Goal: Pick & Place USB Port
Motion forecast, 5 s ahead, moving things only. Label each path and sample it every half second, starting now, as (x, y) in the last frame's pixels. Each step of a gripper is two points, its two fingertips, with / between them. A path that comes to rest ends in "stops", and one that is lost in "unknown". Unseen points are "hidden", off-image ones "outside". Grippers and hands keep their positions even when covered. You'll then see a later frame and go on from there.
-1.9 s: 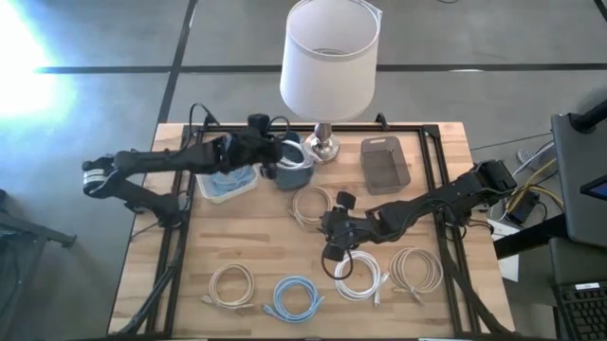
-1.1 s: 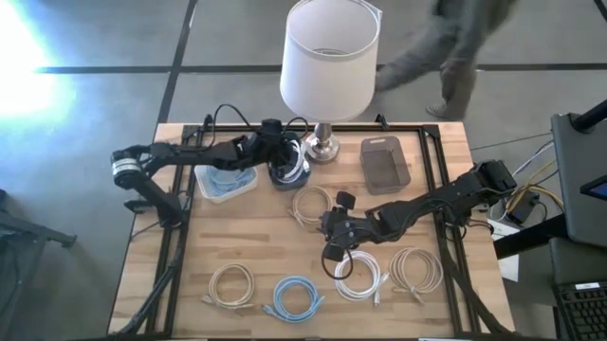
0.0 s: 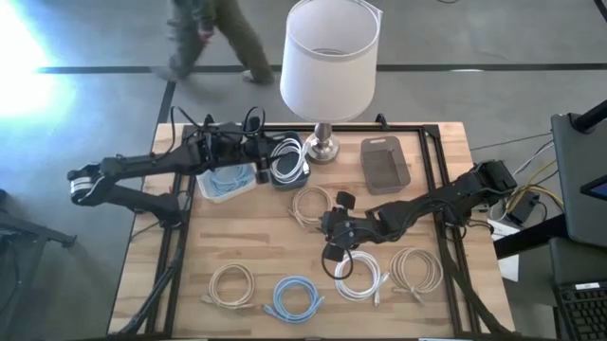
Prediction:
robot's left gripper: (282, 141)/(285, 152) (285, 153)/(286, 164) (285, 158)/(287, 168) stops
robot's right gripper: (317, 227)/(319, 220) (317, 227)/(319, 220) (317, 227)/(318, 220) (305, 219)/(307, 211) (310, 209)/(312, 201) (313, 211)/(315, 203) (313, 204)/(315, 196) (313, 193)/(315, 186) (330, 174)/(333, 167) (342, 168)/(345, 161) (343, 171)/(346, 164)

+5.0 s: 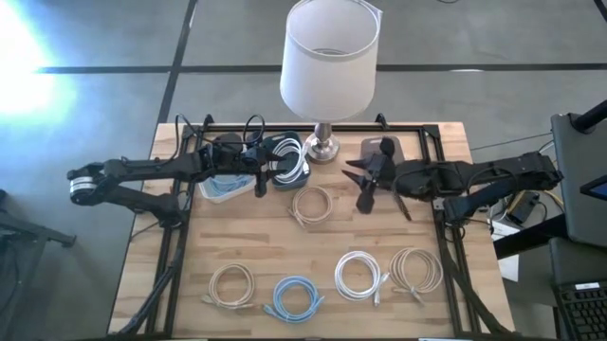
coiled white cable: (358, 277) (358, 277) (358, 277) (358, 277) (359, 276) (361, 274) (363, 272) (342, 242) (320, 212) (316, 204) (314, 199)
robot's left gripper: (285, 159)/(286, 169) (285, 159)/(287, 169) (282, 210)/(275, 219) (289, 226)/(285, 238) (288, 232)/(283, 244) (286, 233)/(282, 245) (287, 227)/(284, 239) (289, 215)/(288, 226) (294, 198)/(296, 208) (303, 204)/(304, 213) (302, 194)/(304, 203)
robot's right gripper: (343, 171)/(346, 164) (350, 185)/(353, 180) (347, 201)/(349, 196) (348, 209)/(350, 204) (359, 254)/(360, 247) (361, 263)/(364, 255) (368, 254)/(368, 253) (357, 206)/(358, 205) (328, 189)/(329, 188) (326, 184)/(326, 182) (322, 182)/(323, 180)

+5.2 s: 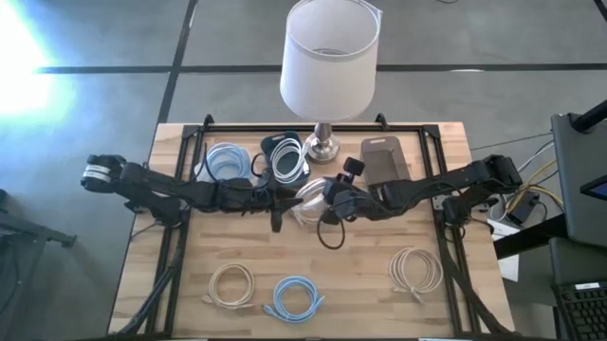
coiled white cable: (312, 196) (305, 175) (296, 162) (286, 152) (285, 151) (289, 157) stops
coiled beige cable: (311, 206) (311, 206) (311, 206) (311, 206) (311, 206) (311, 206) (311, 206) (311, 206) (311, 206) (312, 204) (323, 200)
robot's left gripper: (301, 193)/(303, 198) (295, 172)/(295, 173) (277, 152)/(278, 153) (272, 147)/(273, 148) (273, 146)/(275, 147) (289, 152)/(297, 157) (296, 152)/(304, 162) (296, 157)/(302, 168) (295, 156)/(301, 168) (295, 159)/(300, 171) (292, 163)/(297, 175)
robot's right gripper: (322, 183)/(324, 179) (328, 190)/(331, 181) (342, 186)/(347, 176) (342, 187)/(347, 177) (342, 187)/(347, 177) (342, 188)/(347, 178) (337, 205)/(341, 196) (324, 217)/(327, 207) (313, 224)/(315, 216) (310, 221)/(311, 215) (319, 220)/(319, 218)

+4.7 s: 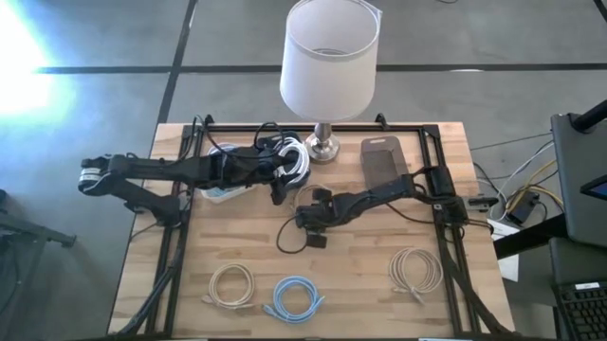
coiled beige cable: (313, 204) (329, 197) (377, 159) (379, 162) stops
robot's left gripper: (294, 160)/(299, 172) (292, 163)/(297, 175) (292, 164)/(297, 175) (292, 164)/(298, 175) (292, 164)/(298, 175) (292, 164)/(297, 176) (292, 165)/(297, 177) (290, 170)/(295, 181) (294, 168)/(299, 180) (297, 170)/(301, 181) (297, 173)/(301, 184)
robot's right gripper: (310, 220)/(311, 216) (326, 215)/(327, 214) (363, 174)/(363, 173) (368, 166)/(369, 165) (366, 169)/(370, 166) (356, 177)/(362, 172) (369, 209)/(373, 203) (407, 273)/(413, 269) (402, 286)/(408, 283) stops

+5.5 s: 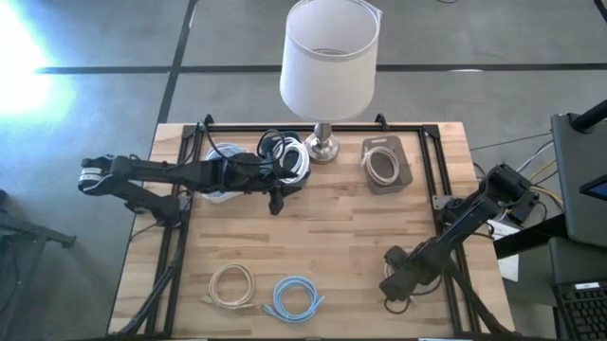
coiled light gray cable: (408, 271) (404, 266) (390, 192) (396, 157) (387, 155) (382, 159) stops
robot's left gripper: (297, 175)/(301, 186) (297, 175)/(301, 186) (302, 169)/(305, 181) (304, 165)/(307, 178) (304, 165)/(307, 178) (304, 165)/(307, 178) (304, 166)/(307, 179) (297, 186)/(298, 198) (264, 234)/(262, 247) (240, 261)/(237, 273) (239, 261)/(238, 272)
robot's right gripper: (399, 285)/(404, 281) (396, 279)/(396, 278) (385, 210)/(385, 210) (387, 170)/(387, 170) (381, 163)/(381, 163) (375, 164)/(377, 163) (374, 169)/(380, 167) (352, 174)/(356, 171) (346, 184)/(348, 180) (343, 191)/(345, 187) (341, 198)/(343, 194)

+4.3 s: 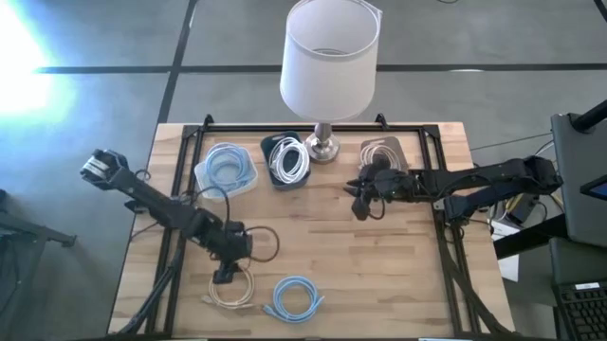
coiled beige cable: (230, 287) (233, 285) (235, 284) (264, 259) (286, 232) (291, 219) (292, 214) (294, 214) (295, 215) stops
robot's left gripper: (244, 257)/(242, 270) (238, 259)/(237, 271) (239, 261)/(238, 268) (267, 239)/(267, 242) (285, 212)/(285, 215) (297, 197)/(297, 200) (301, 202)/(301, 204) (301, 210)/(301, 212) (304, 211)/(304, 213) (301, 210)/(301, 213) (282, 223)/(282, 233)
robot's right gripper: (344, 189)/(346, 184) (341, 197)/(343, 193) (339, 197)/(341, 193) (328, 195)/(330, 189) (313, 212)/(315, 203) (307, 215)/(310, 207) (305, 214)/(308, 206) (312, 215)/(314, 208) (308, 213)/(310, 205) (309, 210)/(309, 209) (302, 217)/(303, 211)

